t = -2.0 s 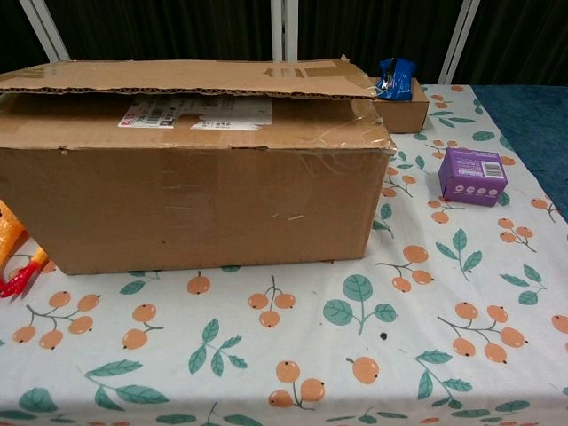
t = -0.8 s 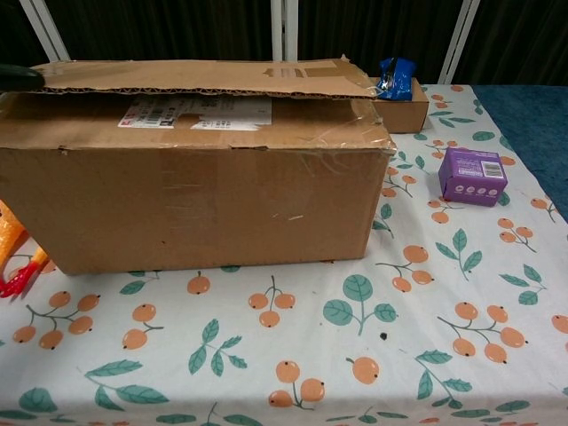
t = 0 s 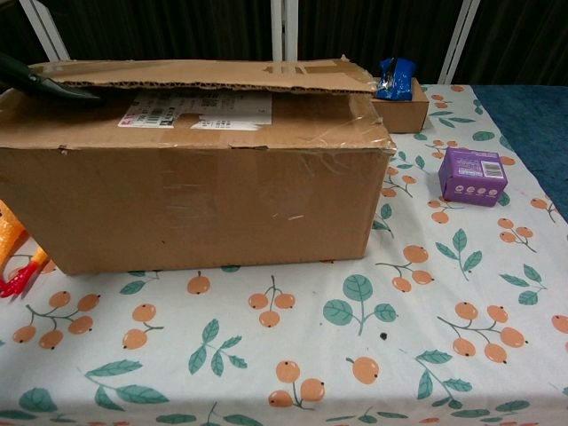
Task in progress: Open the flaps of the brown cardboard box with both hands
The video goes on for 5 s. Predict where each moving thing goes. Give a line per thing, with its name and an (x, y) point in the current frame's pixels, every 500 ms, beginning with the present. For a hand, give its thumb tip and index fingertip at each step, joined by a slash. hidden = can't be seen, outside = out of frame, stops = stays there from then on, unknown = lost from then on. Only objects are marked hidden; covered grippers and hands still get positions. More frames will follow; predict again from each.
large brown cardboard box: (192, 162) (191, 142) (192, 162) (192, 162) (192, 162) (192, 162) (192, 162) (193, 162) (193, 139) (197, 151) (195, 203)
right robot hand: outside outside outside outside outside (307, 34)/(285, 18) (311, 66)/(282, 54) (316, 61)/(280, 59) (312, 4)/(282, 0) outside outside

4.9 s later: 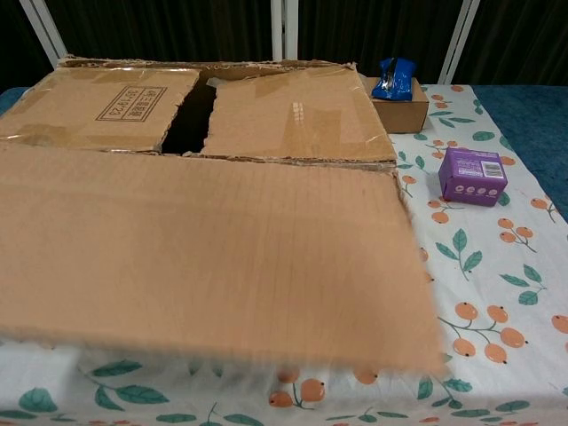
large brown cardboard box: (197, 209) (188, 184) (188, 184) (188, 184) (188, 184) (192, 177) (193, 177) (204, 173) (203, 177) (194, 184) (194, 184)
right robot hand: outside outside (233, 99)/(182, 110) (217, 110)/(180, 131) (214, 106)/(190, 132) (212, 34)/(202, 67) outside outside outside outside outside

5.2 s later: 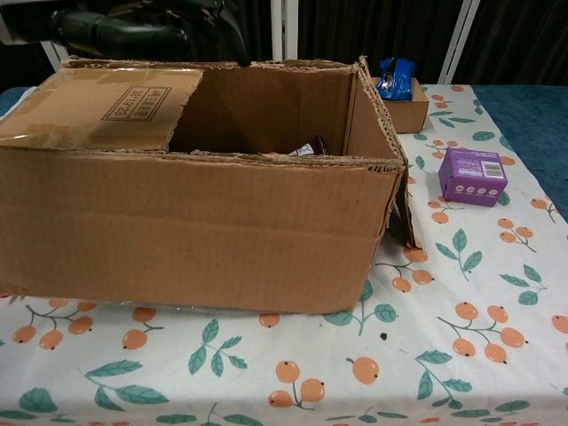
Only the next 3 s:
large brown cardboard box: (194, 184) (191, 183) (185, 181) (179, 177) (177, 176) (177, 179) (179, 182)
left robot hand: (186, 44)/(245, 64) (170, 116)/(200, 116) (146, 138)/(151, 126) (83, 30)/(78, 18) outside outside outside

